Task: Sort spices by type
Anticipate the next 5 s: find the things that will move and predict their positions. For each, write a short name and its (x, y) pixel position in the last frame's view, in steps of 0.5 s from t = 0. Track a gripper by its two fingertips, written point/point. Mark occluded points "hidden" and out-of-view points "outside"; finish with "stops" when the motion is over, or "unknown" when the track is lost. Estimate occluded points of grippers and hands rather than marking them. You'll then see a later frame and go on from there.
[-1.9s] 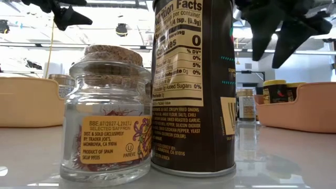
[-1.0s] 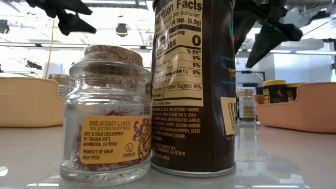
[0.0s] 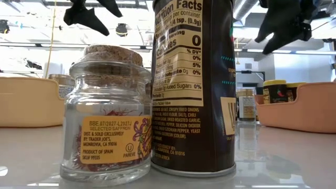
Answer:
robot's left gripper: (110, 34)/(121, 19) (95, 40)/(109, 23) (64, 28)/(77, 18) (43, 21)/(60, 11) outside outside outside outside outside outside outside
robot's right gripper: (256, 43)/(263, 54) (251, 39)/(256, 53) (252, 40)/(256, 54) (252, 40)/(256, 54) (250, 37)/(255, 52) (250, 37)/(255, 52) (249, 37)/(255, 52) stops

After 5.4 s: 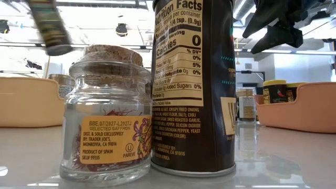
dark spice can with yellow lid: (49, 23) (118, 21) (144, 32) (152, 34) (152, 34) (152, 34) (152, 33) (154, 33) (156, 32) (159, 31) (159, 30)
robot's left gripper: (33, 12)/(42, 1) (113, 16)/(119, 1) (136, 27)/(139, 17) (145, 28)/(146, 18) (145, 28)/(146, 18) (145, 28)/(146, 18) (146, 28)/(147, 18) (145, 28)/(148, 17) (147, 28)/(150, 17) (150, 27)/(154, 15) (149, 27)/(154, 16)
robot's right gripper: (243, 37)/(251, 52) (239, 40)/(248, 54) (202, 34)/(210, 46) (176, 43)/(185, 54) (165, 31)/(173, 42) (165, 33)/(173, 45) (167, 42)/(176, 54) (168, 45)/(178, 56) (182, 41)/(190, 53) (183, 37)/(193, 53) (178, 15)/(182, 29)

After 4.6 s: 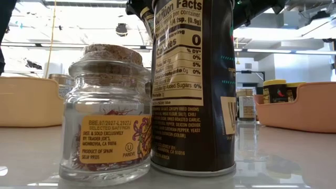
robot's left gripper: (149, 27)/(154, 15) (149, 27)/(154, 16) (149, 27)/(153, 16) (149, 27)/(153, 15) (152, 26)/(156, 14) (150, 21)/(156, 4) (120, 2)/outside (143, 8)/outside (152, 8)/outside (154, 7)/outside (158, 9)/outside
robot's right gripper: (182, 36)/(192, 52) (175, 16)/(180, 30) (153, 38)/(163, 47) (156, 39)/(163, 46) (156, 39)/(163, 46) (157, 40)/(164, 47) (185, 28)/(192, 37) outside/(174, 14) outside outside outside

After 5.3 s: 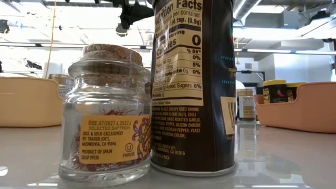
robot's left gripper: (161, 11)/outside (166, 11)/outside (166, 8)/outside (166, 9)/outside (166, 9)/outside (163, 17)/(165, 0) (161, 21)/(162, 7) stops
robot's right gripper: outside outside/(162, 0) outside/(162, 1) outside/(162, 3) outside/(164, 3) outside/(181, 4) outside outside outside outside outside

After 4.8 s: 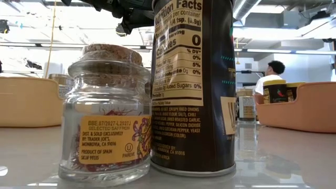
dark spice can with yellow lid: hidden hidden hidden hidden (268, 19) (294, 42) (318, 78) (319, 91) (319, 98) stops
robot's left gripper: (162, 22)/(161, 10) (161, 22)/(161, 10) (161, 23)/(162, 8) (161, 23)/(161, 4) (148, 10)/outside (146, 10)/outside (145, 11)/outside (145, 11)/outside stops
robot's right gripper: outside outside outside outside outside/(238, 7) (286, 30)/(298, 36) (304, 63)/(318, 65) (308, 83)/(321, 83) (303, 82)/(316, 82) (303, 87)/(316, 88) (303, 88)/(317, 88)

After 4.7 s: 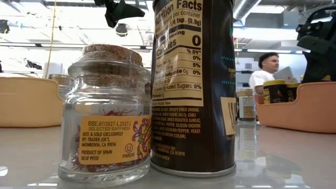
robot's left gripper: (144, 13)/outside (144, 14)/outside (144, 14)/outside (144, 14)/outside (144, 14)/outside (142, 18)/outside (130, 38)/(129, 20) (126, 43)/(124, 27) (126, 43)/(124, 26) (127, 42)/(125, 25) (128, 41)/(127, 23)
robot's right gripper: (302, 88)/(316, 88) (304, 88)/(318, 88) (308, 90)/(320, 89) (308, 90)/(320, 90) (307, 92)/(323, 90) (306, 91)/(323, 90) (304, 91)/(322, 91) (304, 91)/(321, 92) (309, 80)/(325, 81) (296, 29)/(319, 39) (284, 20)/(309, 33)

